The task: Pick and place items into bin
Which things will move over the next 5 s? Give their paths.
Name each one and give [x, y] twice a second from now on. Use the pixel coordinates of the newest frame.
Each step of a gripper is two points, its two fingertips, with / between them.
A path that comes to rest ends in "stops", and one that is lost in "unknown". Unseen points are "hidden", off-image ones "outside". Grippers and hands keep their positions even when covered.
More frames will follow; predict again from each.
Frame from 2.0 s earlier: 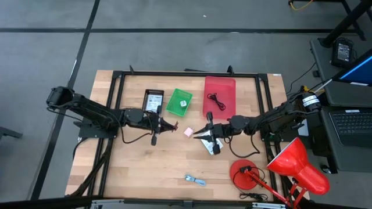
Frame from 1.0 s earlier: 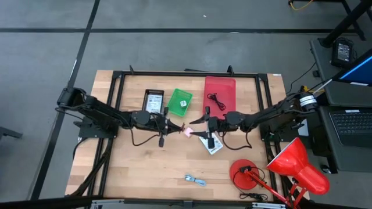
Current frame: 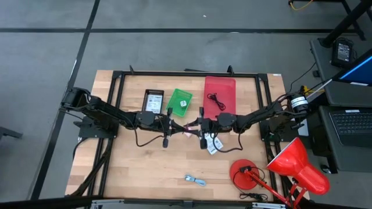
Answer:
pink pen: [186, 128] [191, 126] [195, 124] [200, 122] [206, 116] [214, 104] [219, 99] [224, 96] [225, 99] stops
robot's left gripper: [186, 130]/[186, 130] [186, 130]/[186, 132] [180, 131]/[179, 135] [170, 126]/[170, 128] [167, 124]/[167, 125] stops
robot's right gripper: [184, 129]/[183, 126] [184, 129]/[184, 129] [187, 128]/[187, 128] [198, 123]/[198, 123] [205, 115]/[205, 115] [213, 101]/[213, 101] [217, 96]/[217, 96] [222, 94]/[222, 94] [221, 99]/[222, 99] [220, 100]/[222, 99] [216, 98]/[218, 96]

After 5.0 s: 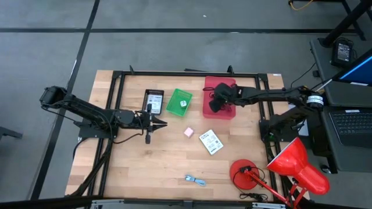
robot's right gripper: [216, 98]/[218, 96] [197, 107]/[198, 104] [192, 122]/[192, 119] [199, 140]/[199, 140] [216, 142]/[216, 142] [211, 144]/[211, 144] [212, 154]/[212, 154] [212, 153]/[212, 153] [212, 153]/[212, 153] [214, 156]/[214, 156] [215, 159]/[215, 159]

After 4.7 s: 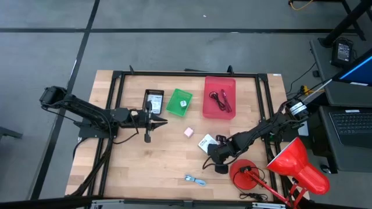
robot's left gripper: [168, 121]/[168, 122] [178, 126]/[178, 128] [191, 129]/[191, 130] [197, 131]/[197, 135] [201, 132]/[202, 137] [203, 135]/[204, 139] [204, 134]/[205, 139] [205, 135]/[206, 139] [205, 141]/[206, 146] [207, 147]/[207, 150] [207, 147]/[207, 148]

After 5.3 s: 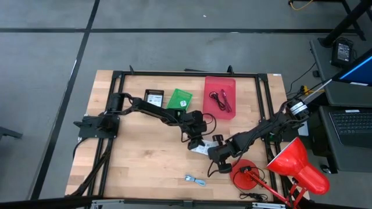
flat white labelled box: [203, 147] [200, 135] [192, 124] [186, 121] [181, 118] [177, 113] [167, 102] [156, 94] [153, 95] [154, 98] [155, 100]
robot's left gripper: [204, 144]/[204, 145] [200, 133]/[199, 134] [191, 121]/[191, 122] [187, 123]/[187, 124] [178, 116]/[179, 118] [173, 115]/[173, 116] [164, 101]/[164, 102] [153, 94]/[154, 94] [150, 95]/[151, 95] [152, 98]/[153, 99] [152, 100]/[153, 101]
robot's right gripper: [214, 157]/[214, 157] [213, 155]/[213, 155] [211, 152]/[211, 152] [207, 152]/[207, 152] [204, 143]/[204, 143] [200, 128]/[200, 128] [199, 120]/[199, 120] [199, 116]/[199, 116] [199, 114]/[199, 114] stops

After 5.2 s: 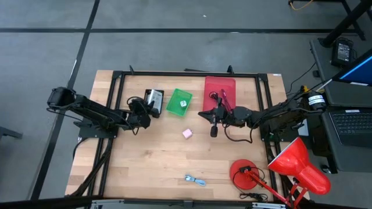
robot's left gripper: [152, 101]/[154, 101] [151, 100]/[155, 101] [150, 99]/[154, 100] [151, 99]/[155, 101] [167, 106]/[169, 110] [174, 122]/[175, 126] [183, 130]/[184, 137] [187, 132]/[189, 140] [186, 130]/[188, 138] stops

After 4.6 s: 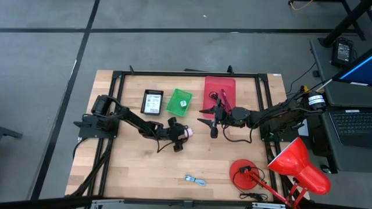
small pink block: [188, 133] [188, 133] [186, 132] [178, 127] [174, 124] [173, 124] [171, 111] [171, 105] [174, 99] [173, 100] [175, 103]
robot's left gripper: [186, 130]/[188, 138] [186, 130]/[188, 136] [184, 129]/[185, 136] [177, 124]/[178, 131] [173, 121]/[173, 129] [173, 121]/[173, 128] [170, 109]/[173, 116] [169, 103]/[173, 109] [172, 98]/[177, 103] [171, 99]/[175, 103] [173, 104]/[177, 108]

